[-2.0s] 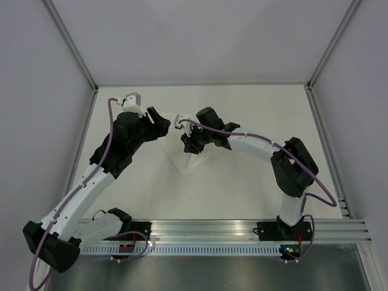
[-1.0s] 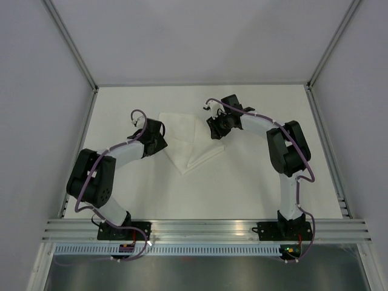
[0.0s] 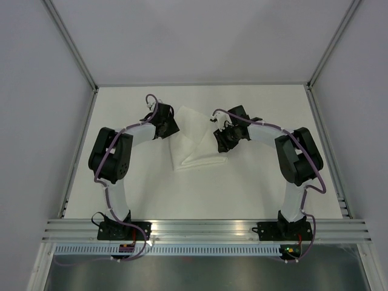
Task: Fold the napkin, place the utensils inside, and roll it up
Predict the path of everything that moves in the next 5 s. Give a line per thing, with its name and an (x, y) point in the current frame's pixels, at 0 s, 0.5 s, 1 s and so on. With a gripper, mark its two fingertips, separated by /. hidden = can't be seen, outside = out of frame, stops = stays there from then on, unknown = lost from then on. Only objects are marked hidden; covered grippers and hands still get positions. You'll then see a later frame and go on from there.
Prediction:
robot's left gripper: (171, 134)/(178, 130) (172, 129)/(181, 126) (160, 110)/(170, 107) (155, 131)/(166, 129) (152, 133)/(164, 131) (152, 134)/(163, 132) (152, 134)/(163, 133) (152, 135)/(163, 134) (154, 137)/(166, 136) (156, 140)/(166, 139) (161, 146)/(169, 146)
robot's right gripper: (219, 151)/(223, 147) (222, 150)/(227, 145) (220, 145)/(225, 137) (208, 166)/(210, 155) (202, 168)/(203, 157) (201, 166)/(201, 157) (198, 165)/(198, 157) (193, 165)/(193, 157) (192, 164)/(192, 161) stops

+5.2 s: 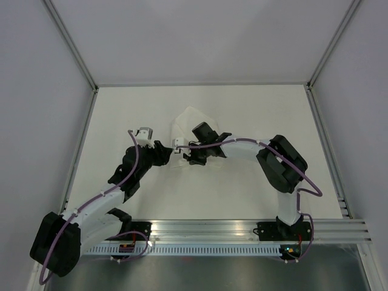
robot's left gripper: (164, 148)/(171, 148) (170, 151)/(177, 153) (171, 151)/(178, 154) (170, 151)/(179, 154) (169, 150)/(178, 153) (165, 148)/(174, 150) stops
robot's right gripper: (191, 164)/(191, 164) (194, 167)/(194, 167) (198, 170)/(198, 170) (201, 177)/(201, 167) (207, 174)/(208, 160) (216, 176)/(217, 161) (210, 174)/(210, 162) (209, 172)/(209, 163) (209, 171)/(208, 163) (207, 172)/(206, 162) (205, 169)/(206, 158)

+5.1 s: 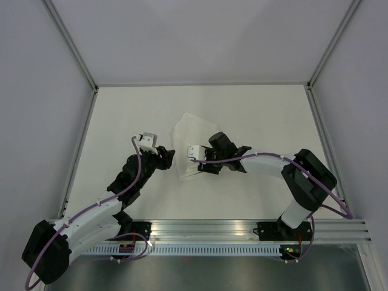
white cloth napkin: (199, 148) (199, 148) (199, 148) (199, 148) (199, 148) (201, 150) (203, 154) (208, 159) stops
robot's left gripper: (164, 147)/(174, 149) (165, 149)/(175, 151) (165, 149)/(175, 151) (166, 149)/(175, 152) (166, 150)/(175, 152) (167, 151)/(176, 153) (177, 156)/(186, 159) (185, 171)/(194, 176) (196, 174)/(210, 185) (212, 174)/(223, 190) (220, 178)/(226, 191)
robot's right gripper: (205, 169)/(206, 158) (207, 169)/(208, 157) (211, 176)/(211, 160) (209, 174)/(208, 162) (210, 172)/(209, 165) (211, 170)/(211, 170) (218, 178)/(218, 178) (223, 183)/(223, 183) (226, 181)/(226, 181) stops

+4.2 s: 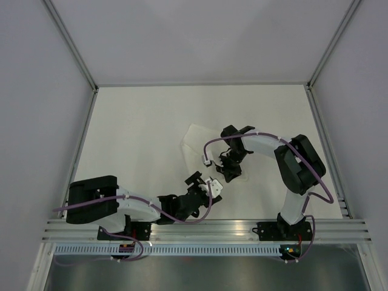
white cloth napkin: (210, 159) (210, 159) (210, 159) (210, 159) (210, 159) (211, 159) (212, 160) (215, 163) (217, 164) (219, 165) (220, 165)
robot's left gripper: (203, 173)/(216, 188) (219, 177)/(227, 194) (221, 179)/(225, 191) (218, 177)/(223, 187) (220, 180)/(222, 184) (222, 181)/(222, 181) (224, 182)/(224, 182) (225, 186)/(225, 186) (226, 186)/(226, 186) (229, 187)/(229, 187) (230, 187)/(230, 187)
robot's right gripper: (227, 182)/(227, 182) (226, 182)/(226, 182) (226, 182)/(226, 182) (226, 182)/(226, 182) (226, 182)/(226, 182) (227, 182)/(226, 181) (227, 181)/(226, 172) (232, 166)/(233, 156) (241, 175)/(242, 162) (238, 189)/(237, 175) (235, 193)/(233, 182)

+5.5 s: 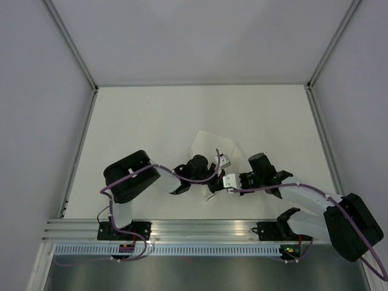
white cloth napkin: (220, 165) (221, 164) (222, 164) (224, 164) (228, 166) (230, 166) (231, 166) (232, 167) stops
robot's left gripper: (230, 187)/(230, 187) (219, 185)/(221, 189) (206, 175)/(211, 180) (212, 170)/(219, 177) (225, 180)/(229, 191) (227, 184)/(229, 196) (231, 191)/(231, 195) (234, 192)/(234, 195) (234, 191)/(234, 193) stops
robot's right gripper: (233, 186)/(233, 185) (232, 187)/(232, 186) (232, 186)/(232, 186) (233, 187)/(233, 187) (236, 193)/(236, 193) (236, 193)/(236, 193) (237, 192)/(237, 192) (239, 193)/(239, 191) (243, 170)/(244, 161) (246, 184)/(247, 172) (241, 195)/(240, 182)

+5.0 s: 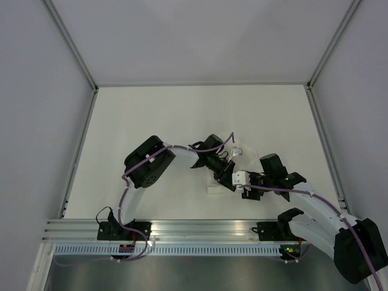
white cloth napkin: (235, 168) (233, 168) (229, 165) (228, 164) (227, 163) (227, 163) (227, 163) (228, 163) (228, 163) (229, 165) (234, 165)
robot's left gripper: (233, 190)/(234, 190) (232, 190)/(232, 190) (225, 184)/(229, 186) (200, 163)/(208, 166) (202, 158)/(211, 166) (220, 176)/(225, 190) (225, 177)/(227, 190) (226, 183)/(227, 185) (227, 183)/(228, 185) (228, 186)/(228, 187) (233, 184)/(233, 185)
robot's right gripper: (241, 195)/(240, 183) (234, 191)/(233, 187) (229, 188)/(229, 185) (228, 187)/(228, 185) (228, 186)/(228, 184) (228, 185)/(228, 183) (228, 185)/(228, 183) (228, 185)/(228, 183) (229, 184)/(229, 183) (232, 186)/(234, 175) (241, 180)/(245, 169)

